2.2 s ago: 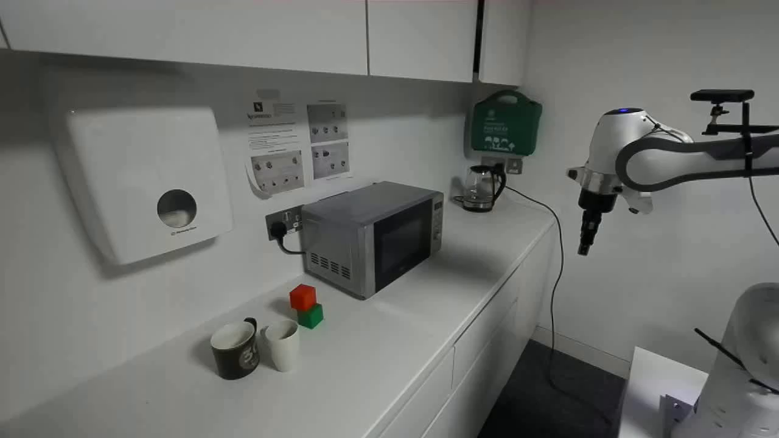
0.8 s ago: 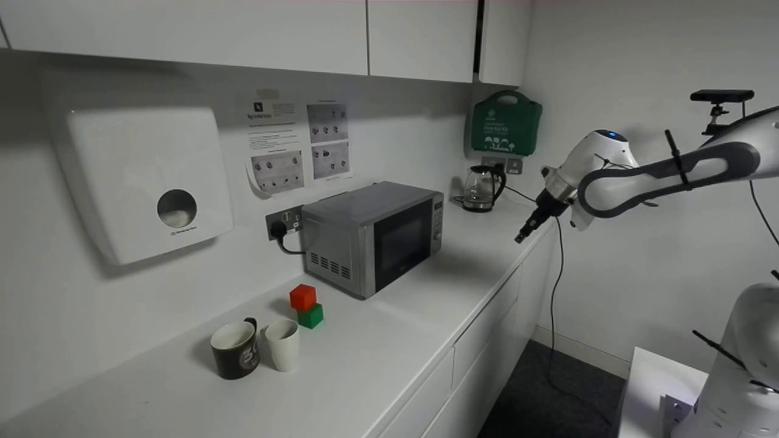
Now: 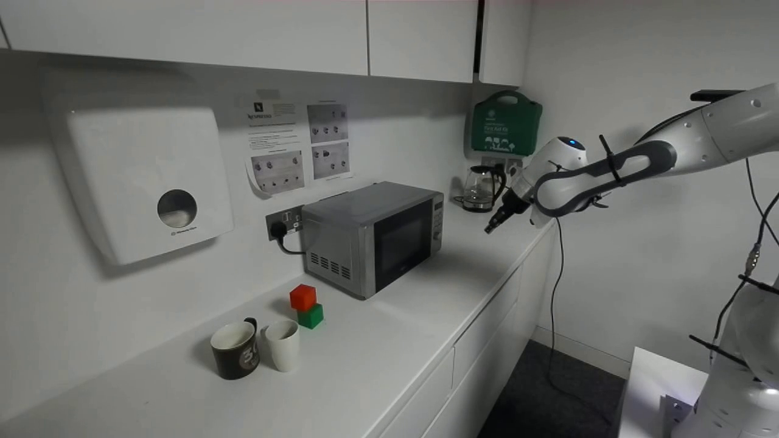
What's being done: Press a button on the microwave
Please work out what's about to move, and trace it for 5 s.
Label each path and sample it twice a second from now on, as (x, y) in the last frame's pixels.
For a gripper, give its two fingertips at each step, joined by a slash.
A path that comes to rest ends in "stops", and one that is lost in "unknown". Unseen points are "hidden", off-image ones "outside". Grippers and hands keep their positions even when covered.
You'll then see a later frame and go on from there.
gripper: (487, 231)/(487, 232) (479, 229)/(479, 229) (479, 229)/(479, 229) (479, 233)/(479, 233) (473, 237)/(473, 237) (462, 234)/(462, 234) (455, 235)/(455, 235) (452, 233)/(452, 233) (450, 230)/(450, 230) (445, 228)/(445, 228) (443, 229)/(443, 229)

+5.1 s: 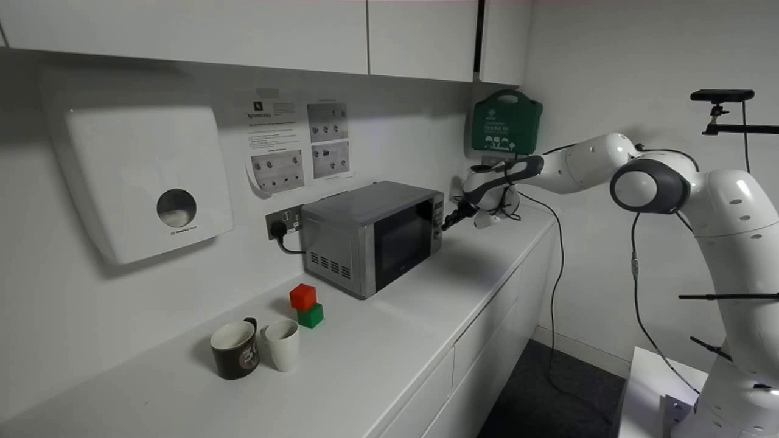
gripper: (443, 230)/(443, 230) (443, 230)/(443, 230) (442, 229)/(442, 229) (441, 229)/(441, 229) (440, 229)/(440, 229) (442, 229)/(441, 229) (466, 226)/(466, 226) (493, 222)/(493, 222) (493, 222)/(493, 222) (481, 222)/(481, 222) (465, 224)/(465, 224)

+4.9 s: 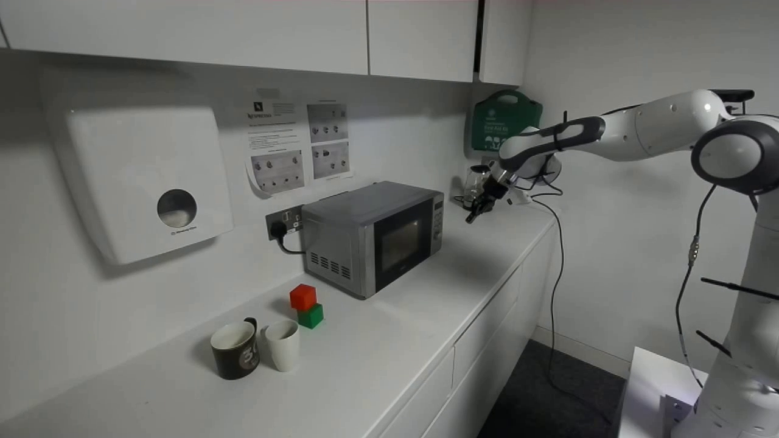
gripper: (468, 223)/(468, 223) (455, 227)/(455, 227) (446, 229)/(446, 229) (444, 230)/(444, 230) (440, 230)/(440, 230) (438, 232)/(438, 232) (437, 232)/(437, 232) (442, 232)/(442, 232) (467, 232)/(467, 232) (495, 230)/(495, 230) (517, 228)/(517, 228)

